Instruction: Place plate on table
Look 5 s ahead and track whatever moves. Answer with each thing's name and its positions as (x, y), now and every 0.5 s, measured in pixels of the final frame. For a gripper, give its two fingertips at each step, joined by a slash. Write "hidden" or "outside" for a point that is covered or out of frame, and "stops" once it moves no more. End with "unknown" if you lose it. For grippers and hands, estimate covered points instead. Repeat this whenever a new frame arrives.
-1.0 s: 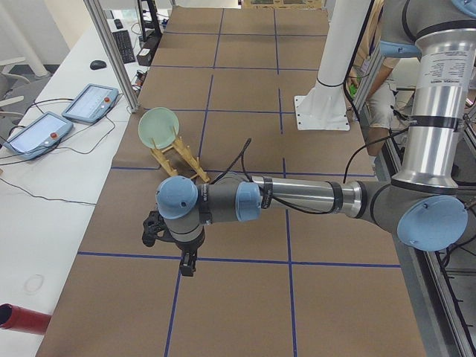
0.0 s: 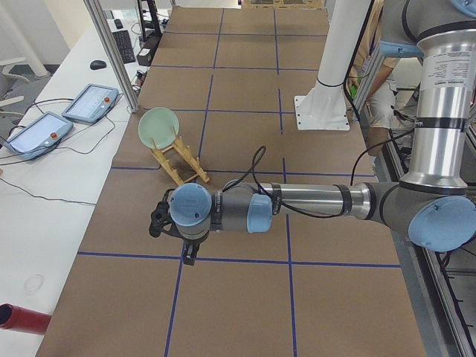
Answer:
pale green plate: (158, 127) (158, 127) (158, 127) (158, 127) (158, 127) (158, 127) (158, 127) (155, 110) (151, 93) (178, 102) (214, 118)
black robot gripper: (188, 264)/(190, 260) (176, 216)/(178, 211) (164, 168)/(166, 165) (161, 147)/(163, 143) (161, 137)/(161, 133) (161, 127)/(159, 123) (159, 123)/(157, 119) (160, 104)/(158, 100) (161, 84)/(159, 81) (183, 92)/(181, 89) (210, 107)/(209, 104)

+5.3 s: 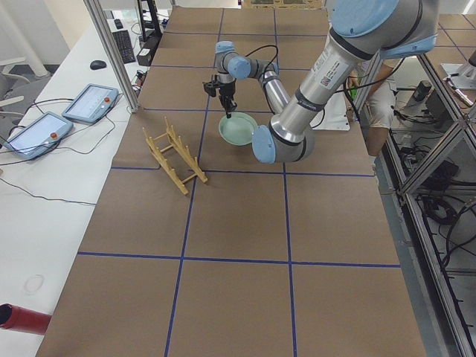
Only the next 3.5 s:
pale green plate: (238, 129) (245, 133) (251, 138) stops
black robot gripper: (229, 118)/(228, 115) (236, 121)/(235, 118) (240, 123)/(238, 120) (204, 122)/(205, 117) (167, 168)/(169, 163) (162, 206)/(164, 200) (178, 238)/(179, 233) (193, 270)/(195, 265)

